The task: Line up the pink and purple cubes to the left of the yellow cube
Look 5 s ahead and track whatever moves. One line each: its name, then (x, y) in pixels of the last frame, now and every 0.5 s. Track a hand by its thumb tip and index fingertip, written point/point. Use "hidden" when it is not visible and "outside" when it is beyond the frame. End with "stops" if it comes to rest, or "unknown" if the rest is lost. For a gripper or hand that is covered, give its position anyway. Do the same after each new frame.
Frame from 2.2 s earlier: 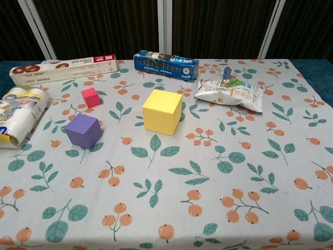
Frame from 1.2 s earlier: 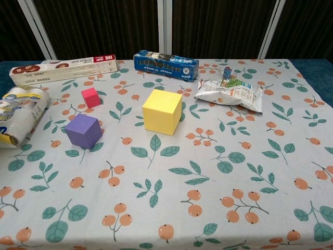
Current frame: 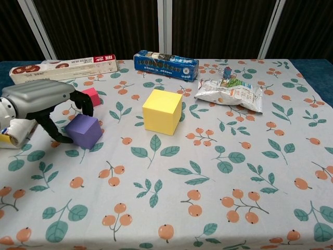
purple cube: (84, 131) (93, 115) (113, 99) (132, 102) (139, 108) (142, 112) (142, 114) stops
yellow cube: (162, 111) (162, 111) (162, 111) (163, 112) (166, 113) (169, 114) (169, 114) (169, 114) (171, 114) stops
five-fingered robot hand: (72, 141)/(90, 117) (85, 124)/(95, 101) (106, 106)/(114, 85) (126, 109)/(133, 88) (135, 115)/(142, 93) (136, 120)/(148, 96) (129, 118)/(146, 88) (120, 109)/(139, 75) (132, 114)/(155, 80) (110, 108)/(126, 76) (86, 104)/(94, 84)

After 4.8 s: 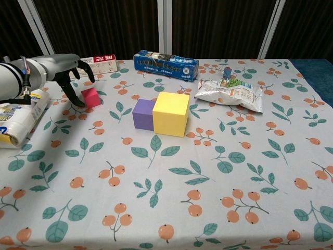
pink cube: (91, 97) (91, 97) (91, 97) (94, 95) (111, 105) (131, 104) (131, 108) (131, 111) (131, 113) stops
five-fingered robot hand: (84, 106)/(94, 82) (89, 103)/(93, 86) (90, 100)/(92, 87) (92, 98)/(95, 85) (107, 109)/(116, 94) (127, 108)/(136, 94) (129, 112)/(137, 98) (127, 113)/(139, 97) (122, 113)/(138, 93) (110, 109)/(127, 86) (124, 112)/(141, 86)

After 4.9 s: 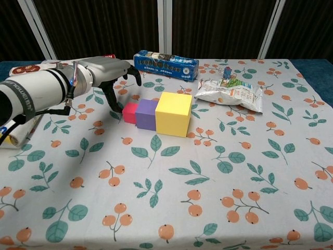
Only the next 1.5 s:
yellow cube: (173, 114) (180, 115) stops
five-fingered robot hand: (122, 111)/(140, 85) (129, 114)/(147, 88) (88, 86)/(99, 49) outside

